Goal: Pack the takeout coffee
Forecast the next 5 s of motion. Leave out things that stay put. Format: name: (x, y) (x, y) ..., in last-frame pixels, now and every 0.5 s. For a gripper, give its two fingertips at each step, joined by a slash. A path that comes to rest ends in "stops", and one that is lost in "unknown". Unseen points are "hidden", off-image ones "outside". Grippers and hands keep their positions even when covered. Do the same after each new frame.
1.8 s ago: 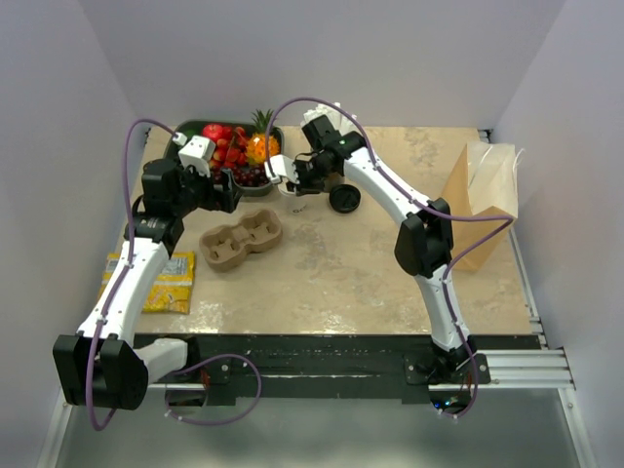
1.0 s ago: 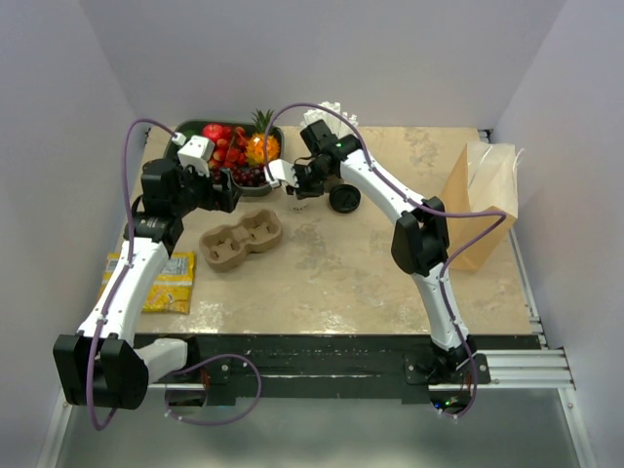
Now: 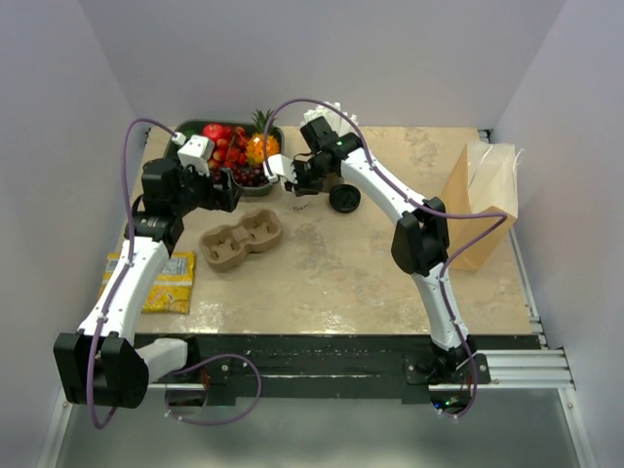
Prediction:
white paper cup: (296, 186) (296, 186) (296, 185) (296, 185) (296, 185) (295, 184) (293, 182) (297, 189) (288, 170) (288, 156) (315, 172)
white paper cup: (297, 190) (297, 190) (297, 190) (297, 190) (297, 190) (296, 190) (294, 188) (298, 194) (287, 191) stops
robot's left gripper: (214, 181)/(243, 189) (215, 182)/(244, 189) (215, 183)/(244, 191) (216, 183)/(244, 191) (216, 183)/(245, 191) (217, 182)/(245, 190) (218, 184)/(246, 191) (223, 191)/(250, 196) (234, 195)/(257, 190) (246, 193)/(265, 181) (236, 171)/(258, 166)
robot's right gripper: (297, 196)/(296, 190) (296, 194)/(295, 189) (295, 194)/(294, 187) (295, 192)/(294, 188) (294, 192)/(294, 186) (293, 188)/(293, 188) (291, 177)/(291, 177) (294, 189)/(294, 189) (287, 175)/(287, 174) (282, 158)/(282, 158) (317, 186)/(317, 185)

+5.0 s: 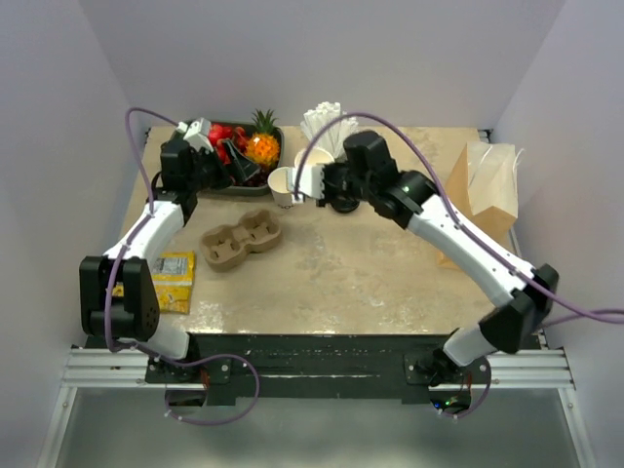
white paper cup: (314, 169) (336, 230) (335, 234) (333, 236) (333, 239) stops
robot's left gripper: (237, 173)/(258, 167) (231, 173)/(255, 171) (228, 179)/(253, 177) (229, 180)/(253, 178) (229, 185)/(254, 183) (228, 183)/(253, 181) (219, 175)/(247, 179) (213, 181)/(242, 186) stops
robot's right gripper: (313, 179)/(313, 179) (337, 238)/(337, 238) (337, 243)/(337, 243) (334, 245)/(334, 244) (337, 253)/(335, 245) (355, 219)/(353, 193) (362, 199)/(357, 186) (361, 210)/(355, 203) (359, 208)/(354, 203) stops

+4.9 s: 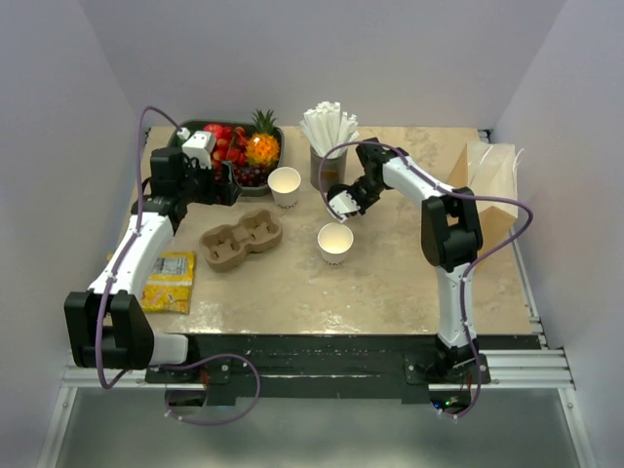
black plastic cup lid: (342, 197) (343, 192) (340, 177) (344, 157) (332, 202) (327, 232) (332, 233) (337, 233) (340, 233) stops
robot's left gripper: (212, 185)/(241, 190) (212, 185)/(241, 190) (219, 183)/(246, 188) (248, 184)/(273, 194) (255, 184)/(279, 198) (270, 189)/(291, 206) (288, 204)/(306, 226) (307, 208)/(323, 234) (313, 208)/(328, 234) (319, 209)/(334, 236) (322, 202)/(338, 229)
robot's right gripper: (355, 206)/(354, 204) (354, 204)/(354, 204) (353, 189)/(353, 189) (345, 174)/(345, 174) (334, 211)/(334, 211) (330, 234)/(330, 234) (339, 231)/(339, 231) (345, 229)/(345, 229) (348, 227)/(348, 228) stops

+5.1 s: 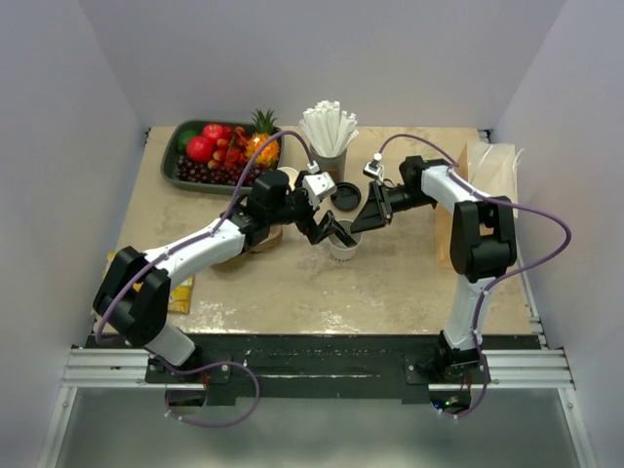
black plastic cup lid: (342, 233) (345, 231) (347, 230) (346, 231) (345, 231) (345, 231) (344, 231) (337, 226) (345, 217) (341, 225) (345, 229)
robot's left gripper: (322, 202)/(338, 229) (322, 203)/(338, 230) (324, 201)/(340, 228) (312, 193)/(330, 219) (288, 198)/(309, 221) (286, 196)/(308, 219) (286, 196)/(309, 219) (286, 195)/(308, 219) (290, 199)/(311, 223) (306, 201)/(325, 226) (322, 199)/(340, 224)
robot's right gripper: (351, 228)/(351, 230) (353, 231)/(353, 232) (355, 221)/(361, 211) (348, 225)/(350, 211) (350, 252)/(348, 241) (351, 250)/(350, 240) (348, 245)/(348, 244) (336, 240)/(336, 239) (345, 217)/(345, 217) (347, 221)/(347, 221) (355, 222)/(354, 222)

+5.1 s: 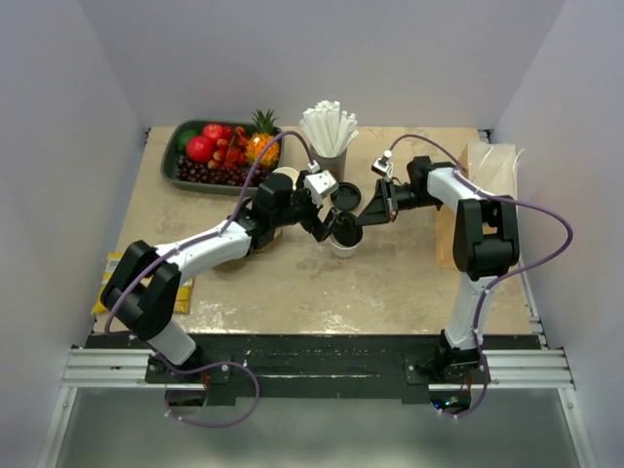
robot's left gripper: (324, 199)/(342, 224) (329, 199)/(347, 223) (334, 196)/(351, 221) (336, 198)/(353, 224) (332, 197)/(351, 222) (320, 189)/(341, 210) (322, 197)/(343, 217) (323, 206)/(342, 226) (327, 202)/(346, 221) (329, 199)/(348, 219) (330, 198)/(349, 218)
robot's right gripper: (355, 222)/(355, 223) (358, 220)/(357, 222) (360, 222)/(361, 223) (361, 224)/(362, 225) (362, 224)/(363, 225) (362, 224)/(363, 225) (361, 222)/(363, 223) (361, 219)/(363, 220) (362, 219)/(365, 220) (361, 212)/(365, 213) (368, 211)/(373, 212)

